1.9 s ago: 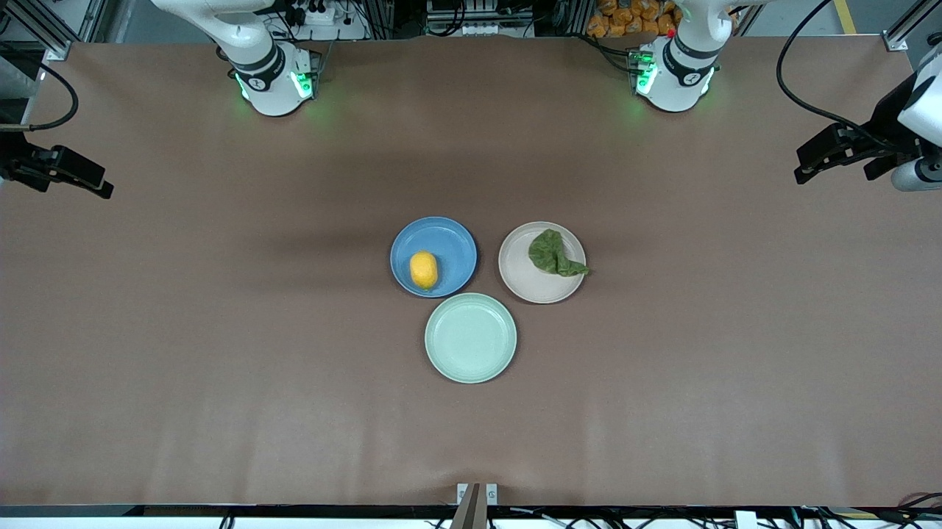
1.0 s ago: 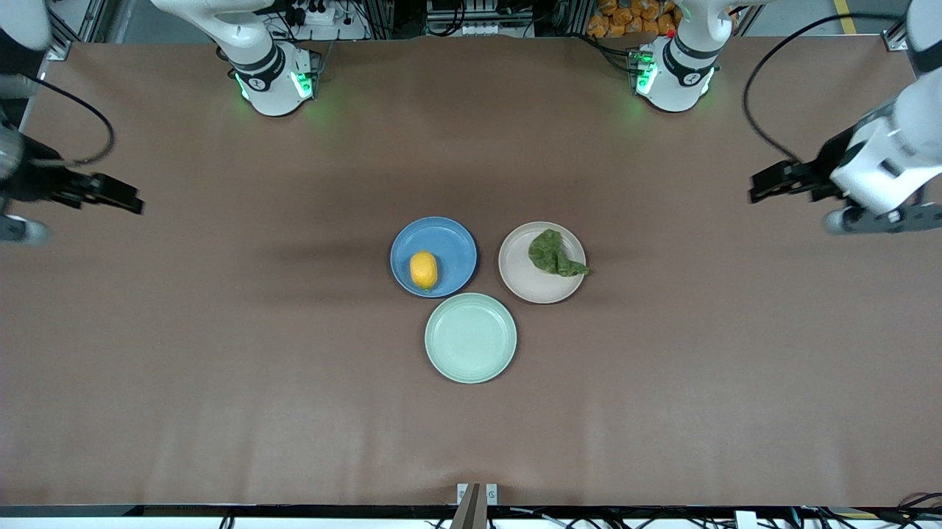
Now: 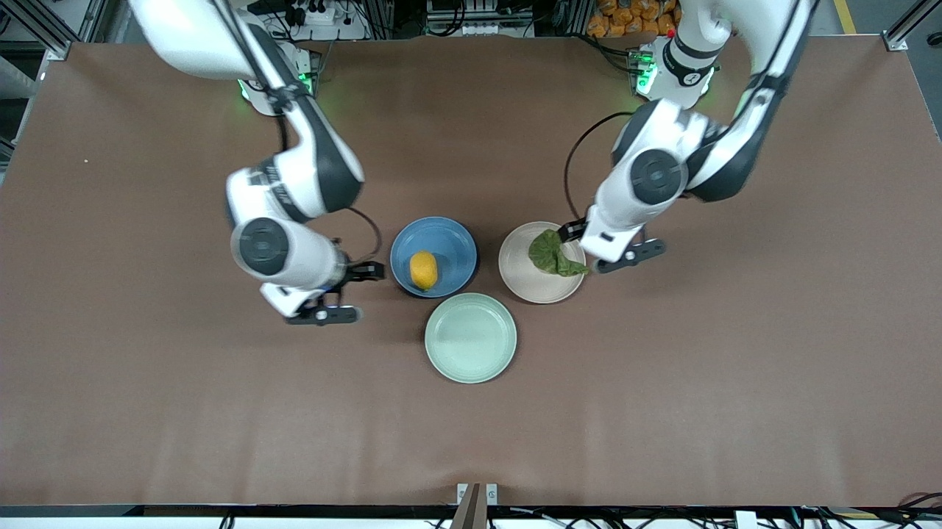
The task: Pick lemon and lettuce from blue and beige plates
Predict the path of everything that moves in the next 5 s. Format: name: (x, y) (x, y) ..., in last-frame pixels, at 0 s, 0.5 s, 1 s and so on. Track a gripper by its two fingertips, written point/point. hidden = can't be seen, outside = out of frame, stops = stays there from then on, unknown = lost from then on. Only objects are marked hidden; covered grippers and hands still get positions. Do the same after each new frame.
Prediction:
yellow lemon: (424, 270) (424, 271) (424, 273) (423, 273) (407, 278) (343, 290) (279, 301) (231, 311) (245, 306) stops
green lettuce leaf: (553, 254) (553, 254) (553, 254) (554, 254) (575, 257) (646, 264) (717, 271) (730, 279) (716, 286) (708, 288) (701, 289)
robot's left gripper: (570, 238)/(609, 223) (544, 256)/(579, 242) (542, 261)/(564, 252) (552, 261)/(553, 260) (573, 265)/(575, 264) (653, 270)/(655, 269) (720, 277)/(722, 277) (731, 285)/(733, 285) (716, 292)/(717, 292) (705, 294)/(717, 291) (714, 305)/(754, 296)
robot's right gripper: (333, 277)/(376, 275) (382, 274)/(422, 274) (403, 272)/(441, 272) (414, 276)/(440, 275) (404, 274)/(427, 275) (350, 288)/(375, 288) (271, 307)/(296, 304) (226, 316)/(252, 312) (234, 313)/(258, 310) (236, 310)/(259, 307) (211, 303)/(252, 298)

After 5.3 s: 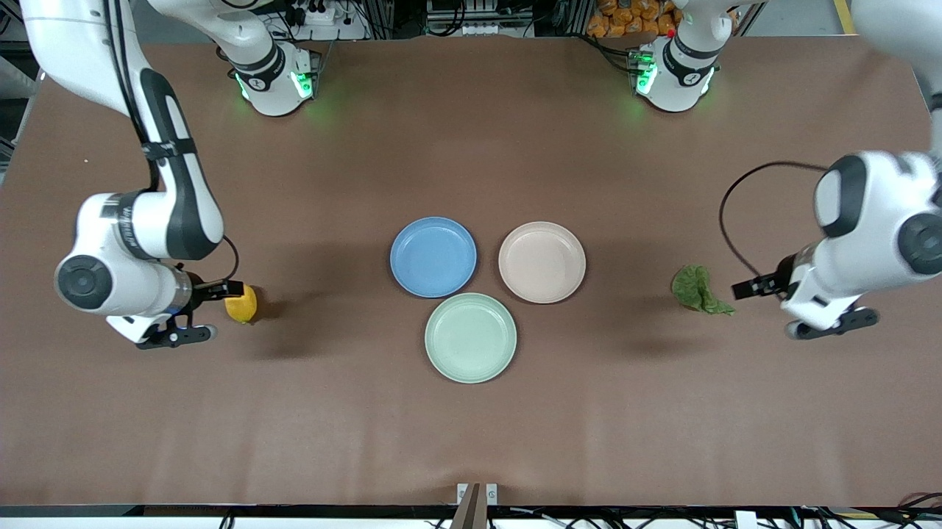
robot's left gripper: (738, 294)/(782, 284) (784, 252)/(838, 239) (797, 217)/(855, 205) (797, 198)/(855, 188) (794, 176)/(855, 167) (792, 159)/(855, 151) (794, 149)/(858, 142) (784, 159)/(845, 153) (781, 165)/(842, 160) (785, 171)/(846, 166) (787, 175)/(847, 169)
robot's right gripper: (194, 299)/(237, 293) (160, 272)/(208, 265) (132, 243)/(184, 236) (103, 215)/(158, 208) (94, 209)/(151, 201) (63, 198)/(124, 192) (41, 193)/(103, 190) (37, 186)/(97, 188) (36, 186)/(96, 188) (36, 186)/(97, 188) (44, 182)/(103, 184)

